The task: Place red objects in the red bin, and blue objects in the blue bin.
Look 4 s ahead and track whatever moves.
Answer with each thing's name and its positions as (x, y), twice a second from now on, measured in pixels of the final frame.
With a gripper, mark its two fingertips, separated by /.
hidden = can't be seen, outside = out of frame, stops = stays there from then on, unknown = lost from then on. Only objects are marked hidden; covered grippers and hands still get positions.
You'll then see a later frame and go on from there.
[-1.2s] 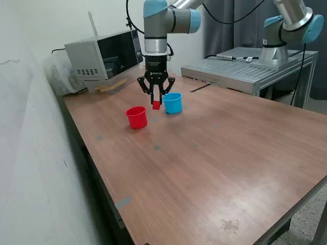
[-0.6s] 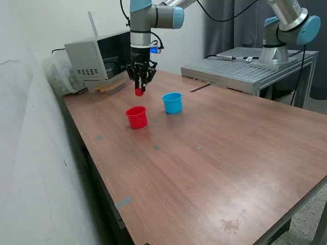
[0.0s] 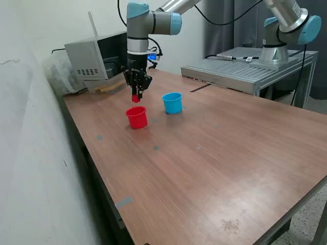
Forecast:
small red cube: (136, 99) (132, 101) (130, 103) (131, 103) hidden hidden hidden hidden hidden
gripper: (137, 97)/(137, 97) (132, 101)/(132, 101) (132, 102)/(132, 102) (132, 102)/(132, 102) (127, 96)/(139, 103) (135, 93)/(148, 100) (161, 62)/(174, 67) (185, 24)/(200, 26) (206, 6)/(222, 7)

